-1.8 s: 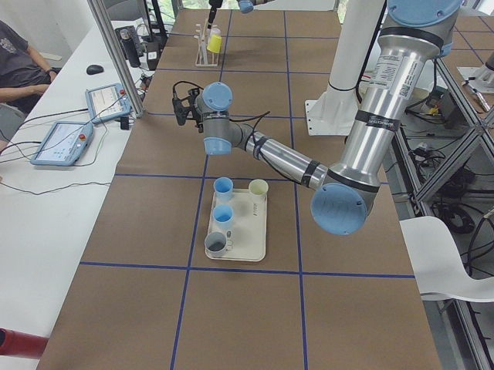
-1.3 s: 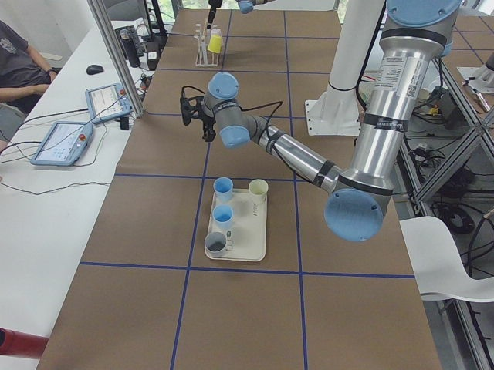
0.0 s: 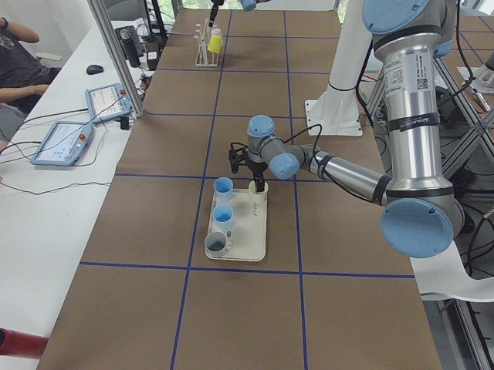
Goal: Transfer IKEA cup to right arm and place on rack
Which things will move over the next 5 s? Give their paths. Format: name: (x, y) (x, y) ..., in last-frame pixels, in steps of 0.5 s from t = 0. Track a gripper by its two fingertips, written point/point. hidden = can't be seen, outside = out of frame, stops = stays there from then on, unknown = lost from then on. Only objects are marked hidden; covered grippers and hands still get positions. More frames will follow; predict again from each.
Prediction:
pale cream cup: (258, 191) (258, 191) (258, 190) (251, 168) (244, 146) (237, 124) (232, 100) (231, 77) (238, 59) (243, 47) (246, 42)
robot's left gripper: (257, 191)/(254, 172) (260, 201)/(256, 182) (258, 202)/(256, 192) (262, 190)/(262, 189) (257, 165)/(257, 165) (242, 131)/(242, 131) (232, 107)/(231, 106) (234, 83)/(234, 82) (242, 65)/(241, 65) (249, 51)/(249, 51) (253, 47)/(253, 47)
robot's right gripper: (211, 28)/(212, 23) (214, 28)/(216, 24) (215, 29)/(217, 25) (216, 30)/(217, 26) (216, 36)/(219, 33) (225, 46)/(228, 48) (236, 46)/(238, 53) (240, 39)/(243, 52) (246, 31)/(247, 47) stops

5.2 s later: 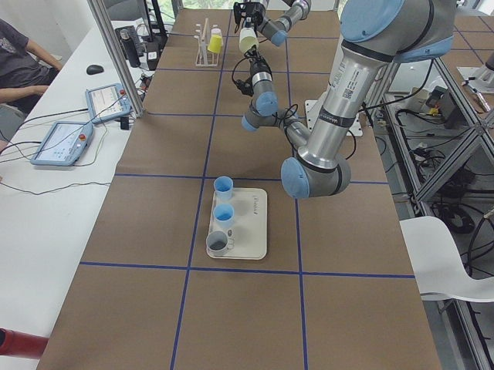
pale cream cup: (248, 40) (248, 40) (249, 39) (248, 39) (239, 40) (225, 39) (214, 34) (216, 26) (218, 18) stops
robot's left gripper: (254, 47)/(254, 46) (255, 47)/(255, 46) (257, 49)/(254, 46) (260, 58)/(246, 46) (241, 78)/(228, 63) (213, 109)/(205, 87) (190, 142)/(187, 117) (177, 166)/(176, 141) (176, 179)/(176, 154) stops
robot's right gripper: (247, 28)/(249, 46) (247, 30)/(248, 45) (247, 29)/(248, 43) (247, 28)/(248, 42) (241, 28)/(241, 41) (224, 32)/(223, 40) (210, 26)/(209, 30) (207, 9)/(207, 9) (218, 13)/(217, 10) (219, 15)/(218, 11) (218, 18)/(216, 13)

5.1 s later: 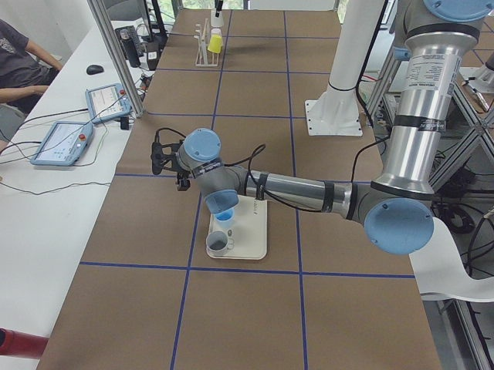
pale cream cup: (217, 18) (216, 19) (216, 24) (216, 29) stops
grey cup: (218, 244) (218, 244) (218, 244) (218, 244) (218, 244) (218, 244) (218, 244) (218, 242) (217, 235) (215, 222) (213, 204)
robot's left gripper: (178, 182)/(178, 157) (178, 182)/(178, 156) (180, 183)/(179, 157) (182, 194)/(182, 168) (187, 224)/(190, 199) (198, 248)/(200, 223) (213, 263)/(213, 240) (217, 259)/(217, 247) (222, 246)/(222, 245) (219, 236)/(219, 235) (216, 212)/(216, 212)
robot's right gripper: (217, 18)/(216, 13) (216, 20)/(215, 15) (215, 22)/(214, 17) (216, 23)/(214, 16) (216, 21)/(215, 15) (225, 17)/(224, 11) (228, 17)/(227, 10) (228, 17)/(227, 11) (227, 17)/(226, 11) (227, 20)/(225, 13) (222, 22)/(222, 17)

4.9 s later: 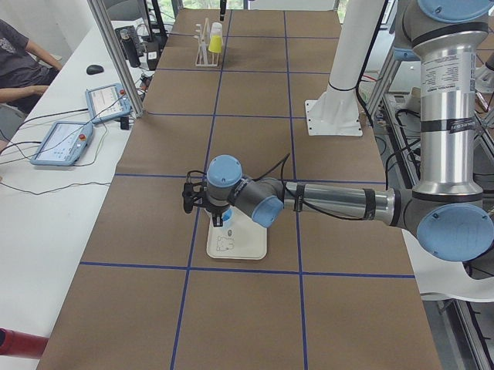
grey cup: (213, 208) (215, 172) (220, 136) (226, 100) (233, 70) (241, 57) (245, 52) (249, 47) (252, 42) stops
robot's left gripper: (215, 217)/(215, 216) (218, 179)/(218, 178) (222, 136)/(222, 135) (227, 103)/(227, 102) (237, 77)/(237, 76) (245, 63)/(245, 63) (251, 54)/(251, 53) (255, 51)/(254, 50) (257, 50)/(257, 50) stops
robot's right gripper: (222, 22)/(222, 16) (221, 29)/(223, 26) (226, 36)/(229, 38) (232, 40)/(235, 48) (238, 36)/(241, 48) (243, 28)/(244, 44) (248, 27)/(249, 45) (251, 29)/(252, 47) stops

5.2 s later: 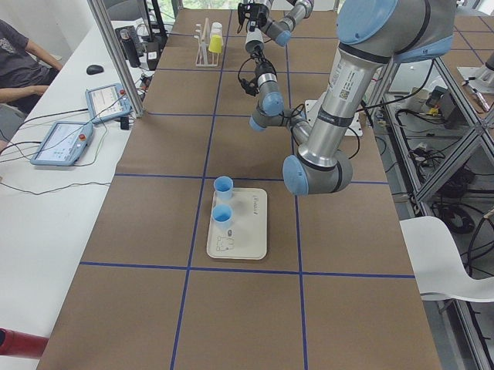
grey cup: (254, 42) (250, 40) (237, 36) (217, 31) (197, 26) (192, 25) (190, 25) (192, 28) (194, 31) (195, 36) (196, 40)
robot's left gripper: (259, 49)/(258, 47) (257, 59)/(246, 46) (232, 83)/(222, 65) (204, 111)/(198, 89) (184, 134)/(181, 110) (169, 158)/(171, 134) (162, 180)/(168, 158) (168, 189)/(173, 167) (171, 193)/(176, 171) (177, 202)/(181, 180) (202, 223)/(203, 201)
robot's right gripper: (251, 32)/(252, 46) (250, 31)/(251, 44) (232, 31)/(232, 41) (207, 30)/(207, 33) (196, 24)/(197, 22) (188, 22)/(190, 17) (188, 25)/(189, 20) (190, 27)/(191, 23) (192, 32)/(194, 27) stops

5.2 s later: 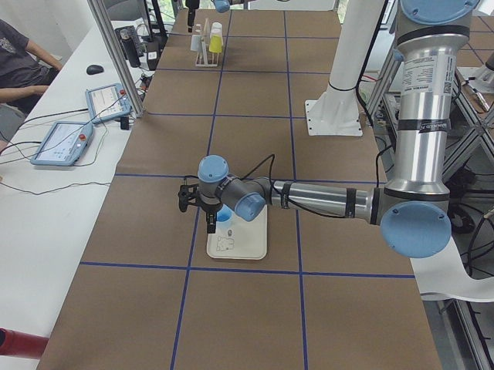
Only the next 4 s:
light blue cup: (222, 217) (223, 216) (224, 216) (225, 216) (220, 193) (215, 168) (210, 143) (219, 108) (227, 85)
robot's left gripper: (211, 230)/(211, 208) (221, 233)/(221, 213) (225, 232)/(225, 215) (226, 224)/(226, 223) (223, 219)/(223, 218) (218, 188)/(218, 187) (212, 149)/(212, 149) (219, 116)/(219, 116) (239, 78)/(239, 77)
robot's right gripper: (191, 33)/(193, 27) (188, 25)/(190, 20) (196, 17)/(198, 14) (202, 14)/(205, 13) (206, 20)/(208, 18) (209, 30)/(213, 27) (218, 38)/(222, 38) (227, 44)/(231, 48) (234, 39)/(238, 47)

